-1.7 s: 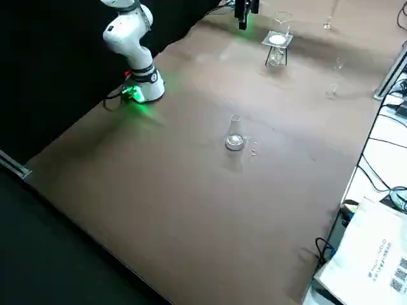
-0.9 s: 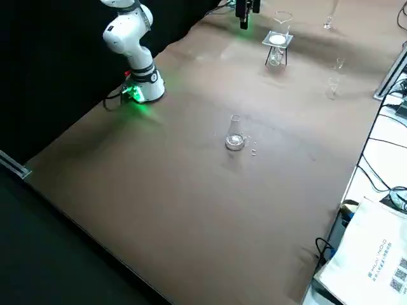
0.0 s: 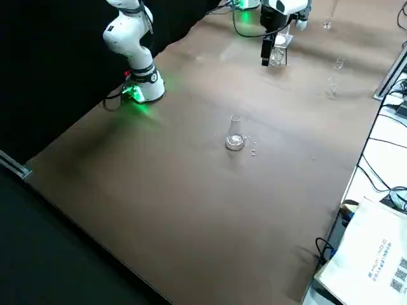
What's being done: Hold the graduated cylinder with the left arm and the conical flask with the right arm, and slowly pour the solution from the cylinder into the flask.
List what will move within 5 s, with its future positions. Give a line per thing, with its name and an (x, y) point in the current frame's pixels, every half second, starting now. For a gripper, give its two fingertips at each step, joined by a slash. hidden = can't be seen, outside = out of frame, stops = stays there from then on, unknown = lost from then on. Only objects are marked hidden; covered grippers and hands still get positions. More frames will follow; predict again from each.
left gripper: (265, 57)/(265, 65) (262, 60)/(262, 70) (258, 63)/(260, 74) (255, 67)/(257, 78) (238, 79)/(249, 90) (234, 97)/(249, 106) (230, 106)/(248, 114) (226, 110)/(246, 119) (223, 114)/(244, 124) stops
right gripper: outside outside outside outside (337, 0)/(350, 5) (331, 3)/(345, 9) (329, 5)/(342, 10) (328, 5)/(340, 9) (328, 5)/(338, 8) (329, 5)/(336, 8) outside

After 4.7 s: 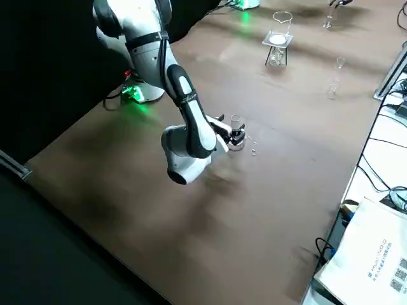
glass graduated cylinder: (331, 11) (331, 8) (331, 5) (329, 3) (321, 5) (314, 6) (311, 6) (307, 5) (305, 5) stops
left gripper: (223, 116)/(244, 125) (224, 115)/(244, 124) (225, 114)/(245, 122) (226, 114)/(246, 121) (228, 113)/(246, 120) (229, 113)/(246, 119) (230, 115)/(244, 121) (231, 117)/(243, 122) stops
right gripper: (330, 5)/(336, 8) outside outside outside outside (306, 3)/(312, 6) (303, 5)/(308, 9) (300, 7)/(305, 11) stops

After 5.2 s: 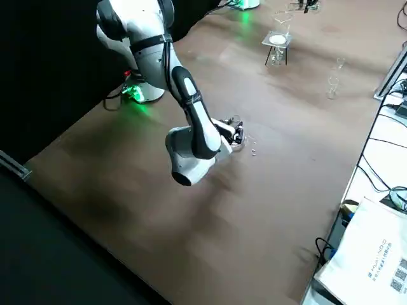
glass conical flask: (237, 135) (240, 132) (243, 129) (248, 123) (254, 116) (259, 110) (264, 104) (267, 99) (269, 95) (271, 92) (271, 91)
left gripper: (232, 119)/(242, 123) (236, 116)/(246, 120) (240, 113)/(250, 116) (247, 106)/(256, 110) (253, 99)/(263, 103) (259, 92)/(269, 96) (264, 86)/(274, 90) (269, 81)/(278, 85) (271, 76)/(280, 80) (272, 73)/(281, 77) (272, 72)/(282, 76)

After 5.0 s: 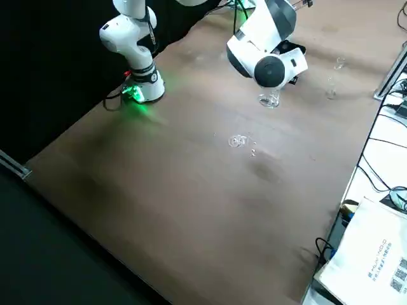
glass conical flask: (271, 91) (273, 85) (274, 79) (275, 75) (275, 69) (273, 62) (275, 47) (277, 30) (278, 25) stops
glass graduated cylinder: (305, 3) (304, 3) (304, 2) (304, 2) (308, 1) (319, 2) (327, 4) (333, 7) (333, 10) (332, 13) (331, 15)
left gripper: (272, 72)/(282, 76) (274, 67)/(283, 70) (274, 62)/(284, 66) (275, 58)/(285, 61) (275, 53)/(285, 56) (276, 46)/(285, 49) (278, 31)/(287, 35) (282, 13)/(291, 17) (282, 9)/(291, 13) stops
right gripper: (305, 3)/(310, 7) (304, 2)/(309, 7) outside outside outside outside outside (333, 1)/(339, 4) (332, 3)/(338, 6) (330, 6)/(336, 9) (329, 9)/(335, 11)

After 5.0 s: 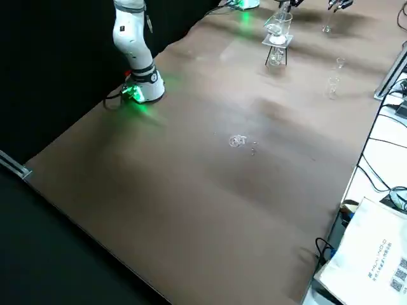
glass conical flask: (277, 23) (277, 23) (277, 23) (277, 22) (278, 21) (280, 21) (282, 20) (283, 19) (285, 18) stops
right gripper: (329, 9)/(335, 11) (328, 8)/(339, 12) (328, 8)/(343, 13) outside outside outside outside outside outside outside outside

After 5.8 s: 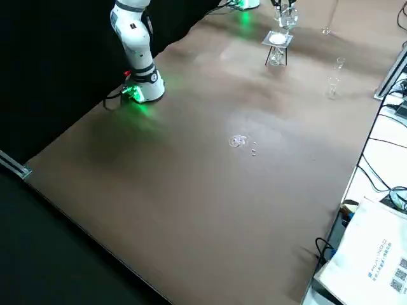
glass conical flask: (288, 16) (289, 16) (289, 15) (290, 16) (288, 18) (287, 21) (290, 21) (292, 24) (291, 43) (289, 61) (288, 75)
left gripper: (280, 11)/(291, 8) (281, 11)/(292, 9) (281, 11)/(292, 10) (282, 11)/(293, 10) (282, 11)/(293, 11) (282, 12)/(293, 11) (286, 10)/(297, 10) (290, 11)/(301, 12) (289, 28)/(300, 30) (288, 46)/(300, 48) (287, 58)/(299, 61)

